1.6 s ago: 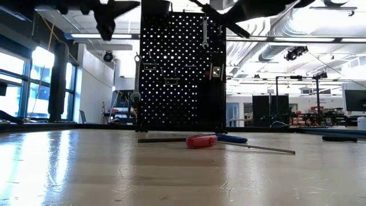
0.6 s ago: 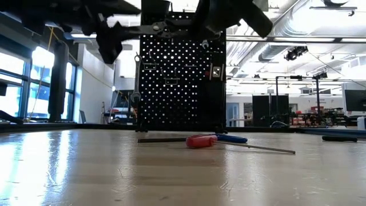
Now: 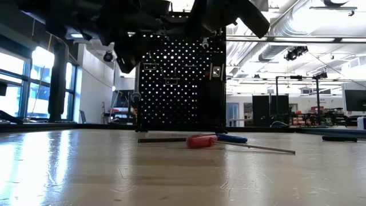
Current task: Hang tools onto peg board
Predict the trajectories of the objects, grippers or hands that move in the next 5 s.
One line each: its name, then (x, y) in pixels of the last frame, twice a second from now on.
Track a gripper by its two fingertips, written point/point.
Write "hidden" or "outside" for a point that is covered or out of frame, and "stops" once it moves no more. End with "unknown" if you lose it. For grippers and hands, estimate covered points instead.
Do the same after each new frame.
dark-handled pliers: (174, 26) (175, 28) (176, 30) (177, 32) (178, 30) (179, 28) (180, 28) (180, 33) (180, 39) (174, 43) (174, 41)
robot's left gripper: (167, 35)/(164, 17) (167, 30)/(166, 24) (166, 32)/(166, 32) (166, 30)/(166, 30) (166, 30)/(166, 29) (166, 29)/(166, 29) (162, 33)/(162, 33) (163, 34)/(163, 34) (161, 42)/(161, 42) (153, 46)/(153, 46) (154, 43)/(154, 43)
robot's right gripper: (190, 37)/(188, 33) (199, 43)/(197, 40) (201, 41)/(198, 38) (202, 43)/(200, 40) (206, 47)/(202, 42) (214, 44)/(210, 39) (228, 34)/(223, 29) (236, 25)/(231, 21) (243, 1)/(239, 2) outside/(204, 5) (196, 14)/(195, 19)

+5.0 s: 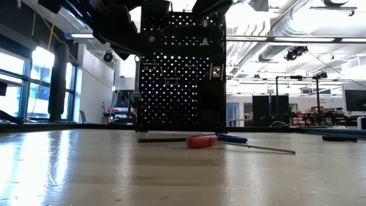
dark-handled pliers: (174, 41) (174, 42) (174, 42) (173, 46) (172, 49) (173, 45) (174, 31) (174, 44) (179, 37) (177, 48) (172, 66)
robot's left gripper: (154, 43)/(154, 43) (155, 42)/(155, 42) (154, 43)/(154, 43) (149, 48)/(149, 48) (150, 48)/(150, 48) (151, 50)/(151, 49) (139, 2)/outside outside outside outside outside
robot's right gripper: (196, 14)/(195, 19) (192, 22)/(191, 26) (191, 51)/(191, 52) (193, 47)/(191, 53) (201, 55)/(199, 57) (198, 56)/(198, 56) (196, 47)/(196, 48) (195, 52)/(195, 53) (184, 48)/(184, 49) (173, 58)/(173, 59) (173, 77)/(173, 78)

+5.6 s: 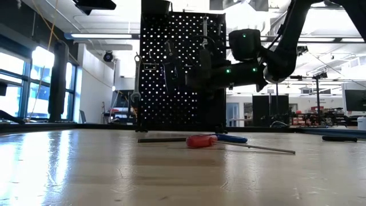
dark-handled pliers: (173, 68) (175, 70) (175, 73) (174, 68) (171, 60) (161, 53) (164, 40) (170, 34) stops
robot's left gripper: outside outside outside outside outside outside (119, 37)/(118, 28) (147, 33)/(147, 24) (169, 34)/(169, 23) (174, 31)/(174, 26) (172, 34)/(172, 32)
robot's right gripper: (174, 81)/(174, 82) (176, 83)/(176, 84) (177, 86)/(177, 86) (174, 81)/(175, 81) (171, 74)/(172, 75) (162, 72)/(163, 73) (166, 63)/(167, 64) (170, 46)/(170, 47) (169, 47)/(169, 49) (169, 50)/(169, 52) (169, 52)/(169, 53)

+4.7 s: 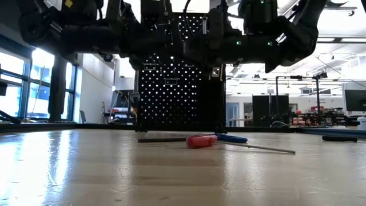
dark-handled pliers: (169, 32) (169, 33) (168, 43) (164, 53) (161, 63) (160, 72) (161, 76) (160, 75) (158, 75) (159, 76) (160, 79)
robot's left gripper: (172, 35)/(172, 30) (172, 34)/(172, 33) (172, 41)/(172, 41) (168, 58)/(169, 57) (163, 65)/(163, 65) (162, 72)/(162, 71) (166, 73)/(166, 73) (161, 73)/(162, 73) (160, 76)/(160, 76) (164, 73)/(164, 73) (161, 78)/(162, 78)
robot's right gripper: (169, 49)/(169, 50) (169, 52)/(169, 53) (169, 63)/(172, 68) (171, 75)/(176, 81) (178, 89)/(184, 93) (180, 91)/(185, 94) (180, 94)/(185, 96) (182, 97)/(186, 99) stops

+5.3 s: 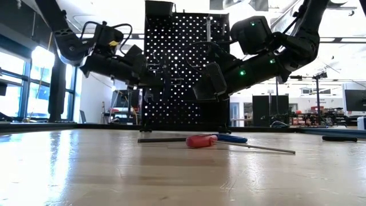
dark-handled pliers: (162, 80) (168, 79) (172, 82) stops
red T-handle hex key: (229, 144) (229, 144) (229, 144) (229, 144) (229, 144) (229, 144) (229, 144) (229, 144) (229, 144) (229, 145) (211, 142)
robot's left gripper: (164, 78)/(164, 78) (164, 81)/(167, 78) (167, 83)/(169, 78) (167, 74)/(169, 69) (163, 71)/(164, 66) (151, 58)/(153, 53) (143, 51)/(142, 44) (139, 44)/(134, 33) (153, 67)/(147, 55) (161, 109)/(156, 99) (170, 104)/(168, 96)
robot's right gripper: (182, 97)/(187, 99) (182, 97)/(187, 99) (182, 99)/(186, 101) (183, 101)/(187, 103) (183, 101)/(187, 103) (184, 103)/(186, 105) (196, 116)/(193, 120) (212, 126)/(204, 127) (208, 118)/(200, 118) (206, 145)/(198, 142) (205, 147)/(203, 146)

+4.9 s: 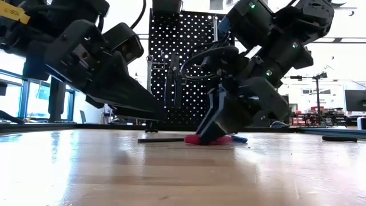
red T-handle hex key: (209, 142) (217, 142) (223, 144) (219, 143) (216, 143) (221, 143) (226, 144) (226, 144) (231, 144) (246, 144) (255, 145)
robot's left gripper: (169, 104)/(165, 95) (171, 104)/(171, 96) (171, 105)/(171, 97) (173, 105)/(173, 97) (173, 105)/(173, 97) (174, 105)/(175, 97) (177, 103)/(178, 96) (204, 127)/(207, 123) (206, 133)/(209, 128) (210, 129)/(209, 122) (214, 124)/(214, 116)
robot's right gripper: (207, 150)/(204, 147) (205, 133)/(205, 133) (214, 106)/(208, 106) (208, 124)/(202, 122) (209, 148)/(206, 144) (205, 125)/(205, 125) (216, 92)/(214, 92) (233, 125)/(230, 128) (237, 150)/(234, 150) (249, 143)/(245, 146) (251, 140)/(246, 146)

